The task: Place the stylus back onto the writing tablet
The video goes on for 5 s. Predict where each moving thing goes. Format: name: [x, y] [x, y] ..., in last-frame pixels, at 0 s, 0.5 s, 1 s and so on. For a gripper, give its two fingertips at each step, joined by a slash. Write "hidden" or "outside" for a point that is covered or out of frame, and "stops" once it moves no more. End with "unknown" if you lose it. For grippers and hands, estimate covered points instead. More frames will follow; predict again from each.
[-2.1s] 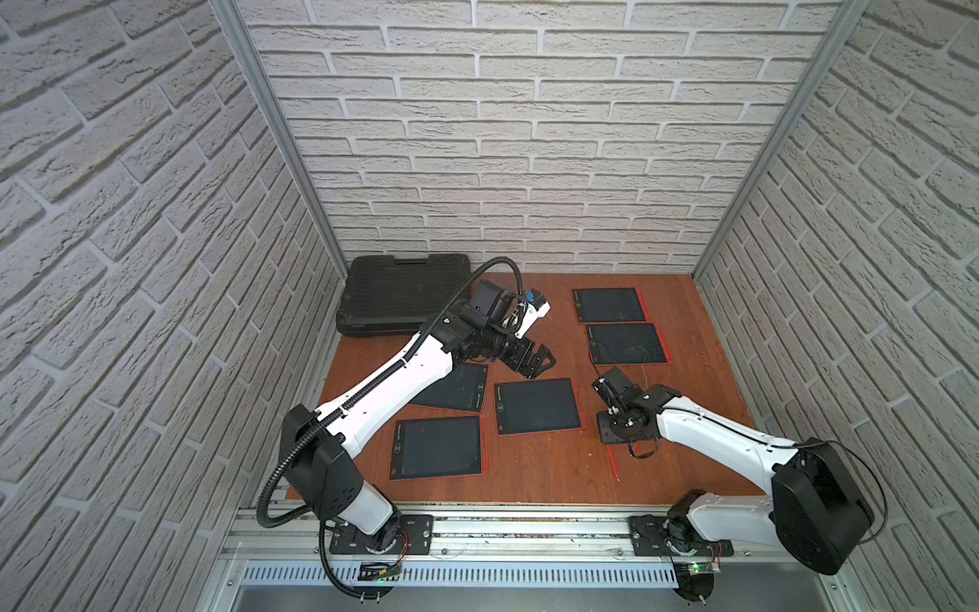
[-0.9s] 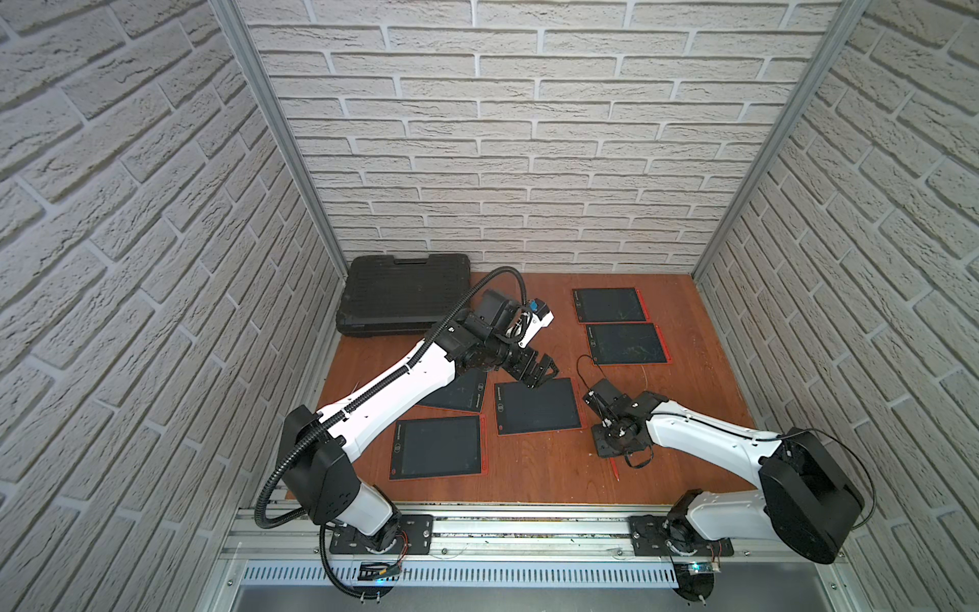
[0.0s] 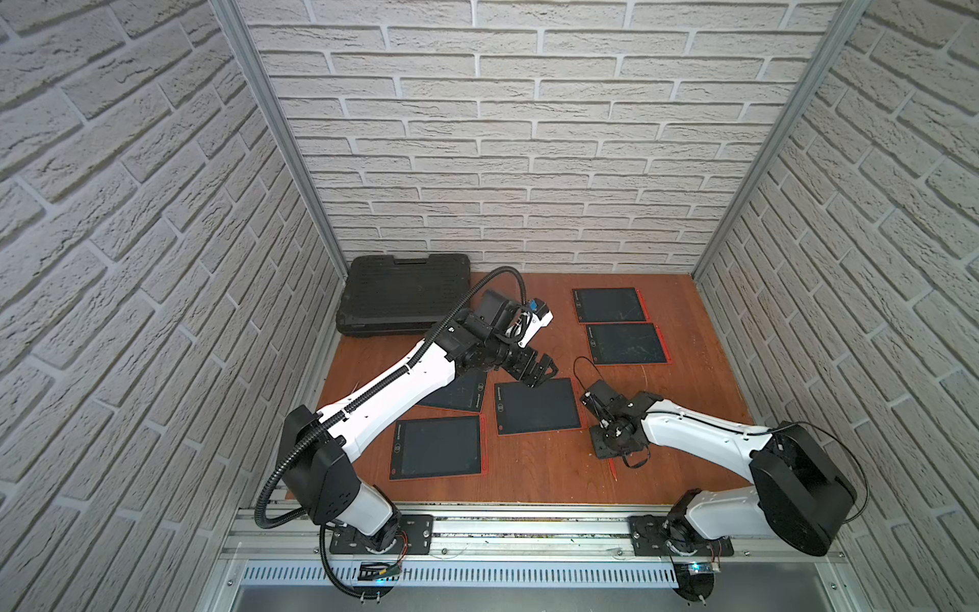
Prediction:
red stylus: [613, 461] [609, 457] [598, 441] [585, 417] [580, 407] stops
robot's right gripper: [605, 448]/[608, 448] [603, 446]/[606, 445] [590, 427]/[592, 427] [577, 406]/[580, 406] [578, 398]/[581, 397] [574, 396]/[578, 395] [575, 394]/[580, 394] stops

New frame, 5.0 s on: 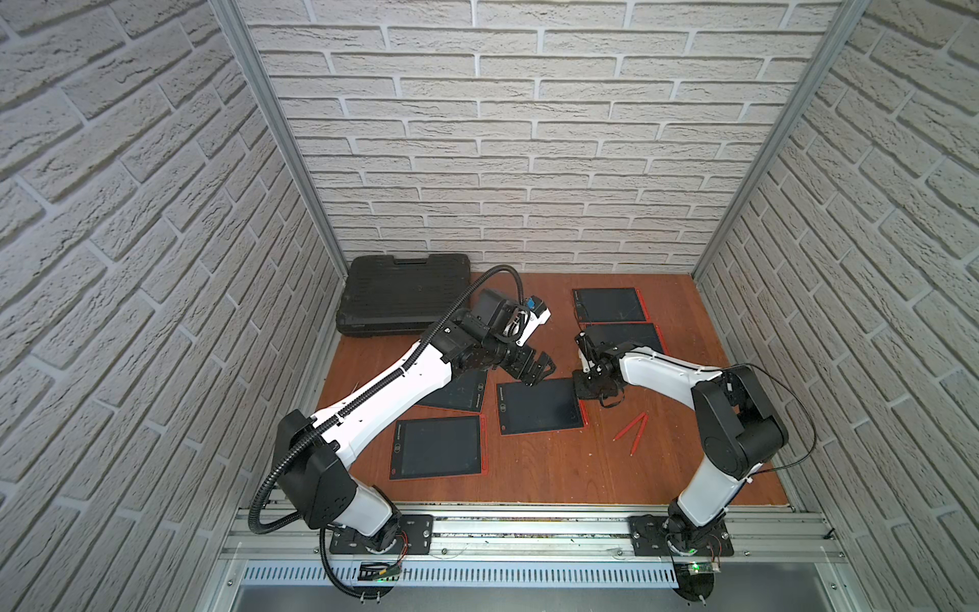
robot's right gripper: [579, 394]/[586, 394] [585, 403]/[589, 403] [584, 412]/[587, 412] [585, 412]/[587, 412] [584, 413]/[586, 413] [584, 416]/[587, 416] [587, 412]/[588, 412] [579, 396]/[580, 396] stops

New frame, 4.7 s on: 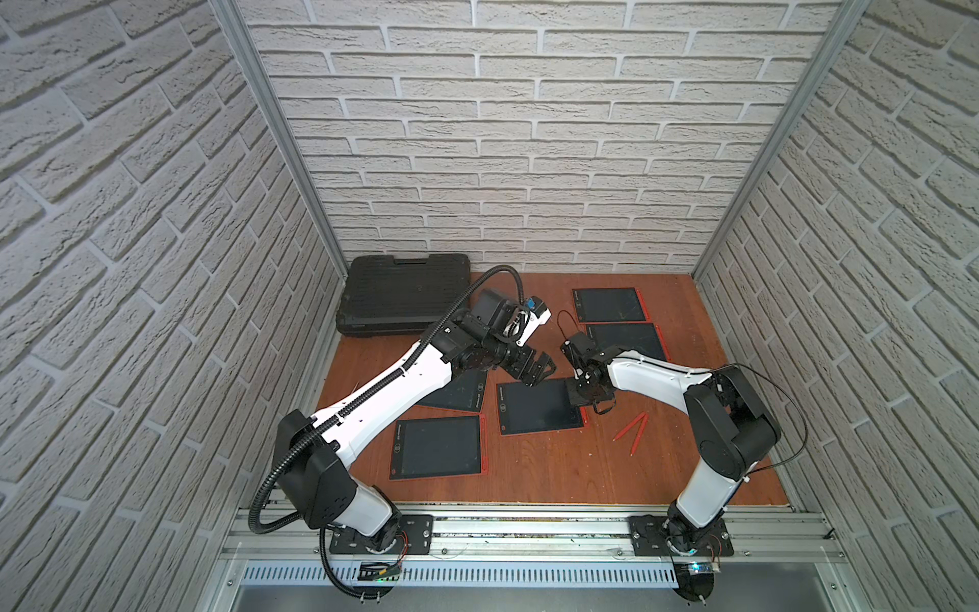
robot's left gripper: [525, 348]/[554, 370] [525, 348]/[554, 370] [524, 348]/[554, 370] [524, 347]/[553, 369] [510, 345]/[543, 362] [475, 375]/[514, 375] [478, 401]/[516, 394] [487, 406]/[523, 398] [492, 411]/[527, 403] [497, 413]/[532, 405] [516, 407]/[550, 399]
robot's right gripper: [580, 399]/[581, 399] [579, 397]/[580, 397] [578, 390]/[579, 390] [579, 387]/[580, 387] [576, 388]/[581, 387] [566, 389]/[591, 383] [565, 391]/[598, 383] [573, 388]/[605, 382] [576, 391]/[609, 385] [579, 391]/[613, 386] [590, 392]/[626, 390]

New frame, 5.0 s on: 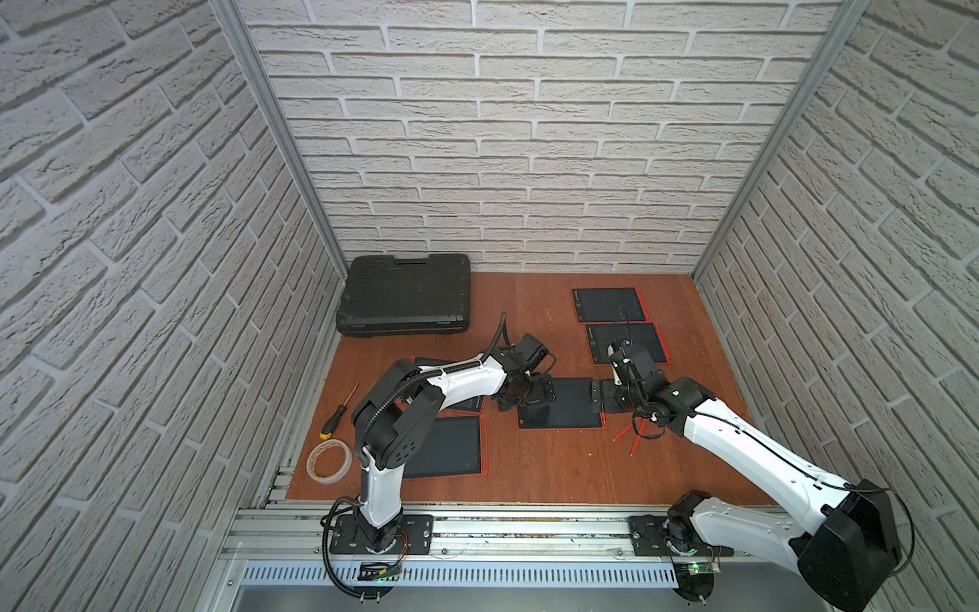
black writing tablet with red edge: [560, 402] [568, 402] [569, 400] [570, 397] [577, 394] [589, 391] stops
robot's left gripper: [517, 406]/[551, 398] [526, 404]/[560, 396] [525, 403]/[559, 395] [526, 402]/[560, 394] [535, 393]/[568, 385] [549, 389]/[581, 380] [556, 389]/[588, 380] [551, 389]/[583, 382] [526, 367]/[558, 362] [509, 341]/[541, 340] [505, 335]/[536, 339]
robot's right gripper: [590, 392]/[626, 390] [584, 417]/[618, 416] [567, 433]/[597, 433] [566, 422]/[597, 425] [572, 419]/[605, 423] [585, 414]/[618, 422] [596, 407]/[630, 417] [597, 405]/[629, 414] [589, 407]/[622, 416] [585, 405]/[618, 414] [578, 399]/[612, 402]

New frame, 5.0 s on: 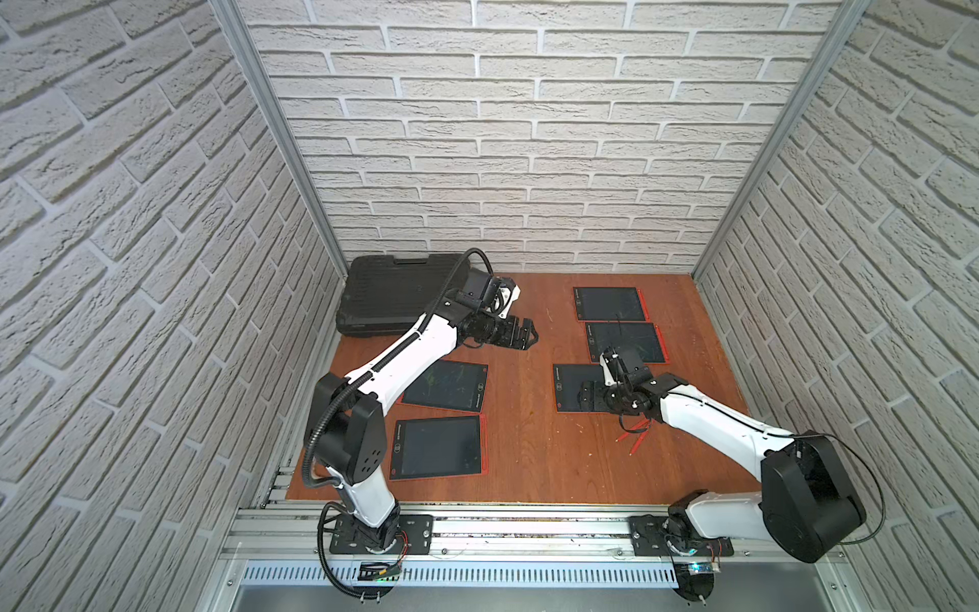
black writing tablet with red edge: [595, 387] [595, 387] [595, 387] [595, 387] [595, 387] [600, 388] [607, 388] [621, 388] [631, 387] stops
robot's left gripper: [505, 335]/[536, 339] [486, 319]/[519, 325] [484, 319]/[517, 325] [485, 319]/[518, 325] [486, 319]/[518, 324] [486, 318]/[519, 324] [486, 318]/[519, 324] [486, 319]/[519, 324] [486, 319]/[519, 324] [484, 317]/[517, 323] [454, 304]/[488, 303]
robot's right gripper: [578, 399]/[612, 402] [549, 394]/[579, 393] [517, 394]/[547, 393] [520, 393]/[551, 392] [522, 394]/[553, 392] [519, 393]/[550, 392] [529, 395]/[561, 394] [544, 393]/[576, 390] [555, 391]/[588, 388] [529, 389]/[555, 387] [502, 384]/[526, 384]

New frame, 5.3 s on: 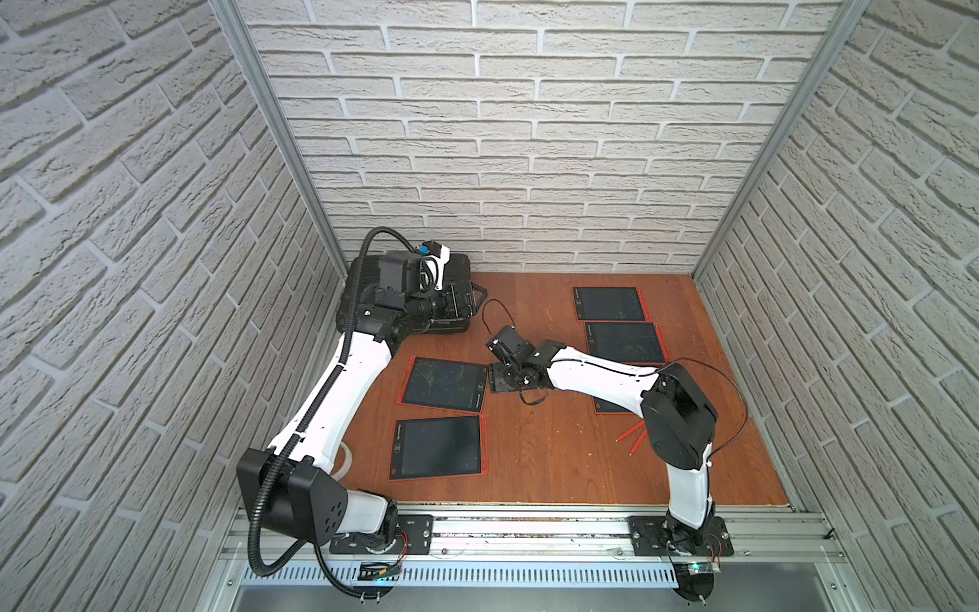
black writing tablet with red edge: [445, 384] [445, 384] [445, 384] [445, 384] [445, 384] [448, 384] [471, 384] [499, 386] [527, 387] [550, 389] [557, 391]
robot's left gripper: [454, 297]/[485, 293] [461, 280]/[490, 277] [467, 281]/[494, 279] [466, 285]/[494, 284] [467, 288]/[495, 287] [468, 289]/[496, 288] [468, 291]/[497, 291] [470, 293]/[499, 293] [473, 294]/[501, 294] stops
robot's right gripper: [491, 381]/[516, 378] [477, 386]/[509, 381] [473, 387]/[507, 379] [472, 387]/[504, 379] [473, 387]/[505, 378] [478, 386]/[508, 375] [506, 385]/[537, 374] [531, 386]/[562, 375] [563, 387]/[594, 376] [583, 389]/[614, 378] [595, 391]/[626, 383]

